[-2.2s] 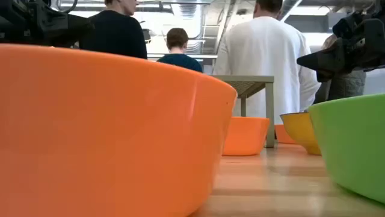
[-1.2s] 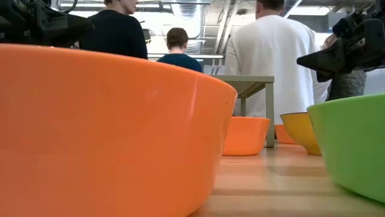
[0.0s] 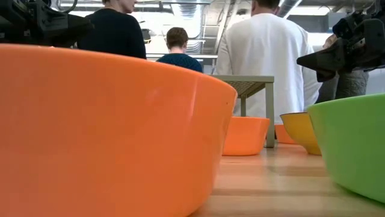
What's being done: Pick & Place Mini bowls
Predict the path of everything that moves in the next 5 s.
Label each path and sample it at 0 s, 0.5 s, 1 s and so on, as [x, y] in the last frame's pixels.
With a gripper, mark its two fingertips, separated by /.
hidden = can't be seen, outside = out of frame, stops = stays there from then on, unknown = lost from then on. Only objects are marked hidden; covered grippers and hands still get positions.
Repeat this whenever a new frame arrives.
robot's left gripper: [94, 21]/[90, 16] [94, 21]/[90, 16] [94, 21]/[90, 16] [94, 21]/[90, 16] [94, 21]/[90, 16] [94, 21]/[90, 17] [94, 17]/[90, 12] outside outside outside outside
robot's right gripper: [296, 63]/[296, 63] [296, 63]/[296, 63] [296, 63]/[296, 63] [296, 63]/[296, 63] [296, 63]/[296, 63] [296, 63]/[296, 63] [295, 52]/[295, 52] [301, 14]/[300, 16] [289, 19]/[286, 26] [294, 81]/[293, 83] [299, 122]/[299, 121]

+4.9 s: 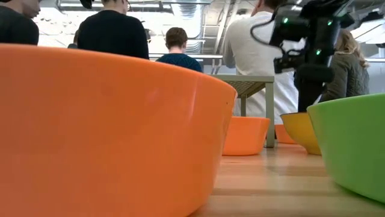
small orange bowl: [296, 134] [298, 129] [300, 124] [303, 119] [273, 72] [246, 65] [240, 66] stops
robot's left gripper: outside outside outside outside outside outside outside outside outside [141, 4]/outside outside
robot's right gripper: [298, 117]/[298, 116] [299, 130]/[299, 127] [295, 133]/[296, 133] [301, 114]/[301, 114] [267, 62]/[267, 62] [247, 63]/[247, 63] [245, 69]/[244, 69] [238, 63]/[235, 64] [232, 39]/[228, 40] outside outside/[287, 8]

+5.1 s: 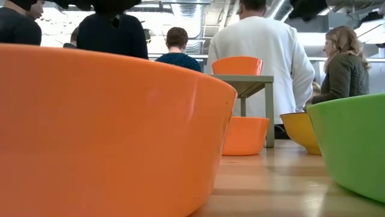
small green bowl: hidden hidden hidden hidden hidden hidden hidden hidden hidden [146, 42] [172, 49]
robot's left gripper: outside [137, 27]/[133, 15] [66, 70]/[67, 62] [61, 98]/[63, 97] [60, 107]/[62, 108] [60, 113]/[62, 116] [60, 115]/[60, 115] [63, 90]/[63, 90] [95, 36]/[95, 36] [151, 22]/[151, 22] [172, 35]/[172, 35]
robot's right gripper: [304, 9]/[291, 20] [309, 31]/[298, 41] stops

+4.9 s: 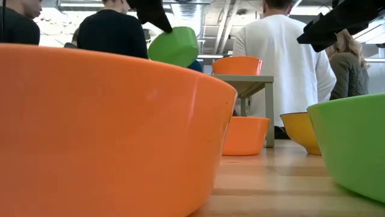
small green bowl: [173, 48] [166, 55] [158, 62] [177, 57] [183, 66] stops
robot's left gripper: [171, 30]/[171, 30] [155, 46]/[155, 46] [151, 48]/[151, 48] [175, 46]/[175, 46] [180, 53]/[180, 52] [187, 48]/[187, 46] [186, 28]/[185, 22] [152, 38]/[150, 29] [128, 90]/[125, 84] [113, 111]/[109, 107] [120, 111]/[120, 110]

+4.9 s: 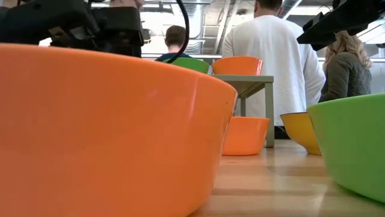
small yellow bowl: hidden hidden [137, 69] hidden hidden hidden hidden [134, 24] [135, 56] [134, 65] [139, 66]
robot's left gripper: [118, 112]/[117, 112] [131, 83]/[130, 82] [131, 35]/[131, 35] [127, 60]/[127, 60] [123, 65]/[122, 64] [125, 84]/[121, 80] [141, 45]/[141, 44] [130, 14]/[129, 14] [134, 54]/[134, 54] [134, 62]/[134, 62] [140, 62]/[139, 62]

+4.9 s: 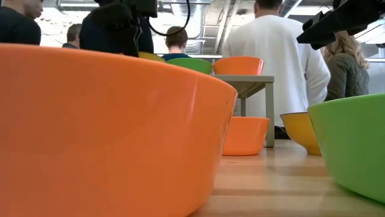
glossy orange bowl: [108, 131] [108, 131] [108, 131] [108, 131] [108, 131] [108, 131] [108, 131] [108, 131] [113, 131] [119, 131] [119, 131]
robot's left gripper: [139, 62]/[138, 62] [140, 62]/[139, 62] [143, 57]/[142, 57] [146, 11]/[143, 6] outside [38, 39]/[15, 15] outside outside [5, 89]/[3, 88] [83, 29]/[83, 28] outside
robot's right gripper: [311, 31]/[298, 40] [311, 31]/[298, 40] [311, 32]/[298, 40] [311, 31]/[298, 40] [311, 31]/[298, 40] [311, 32]/[298, 40] [287, 10]/[277, 21] [266, 28]/[257, 37] stops

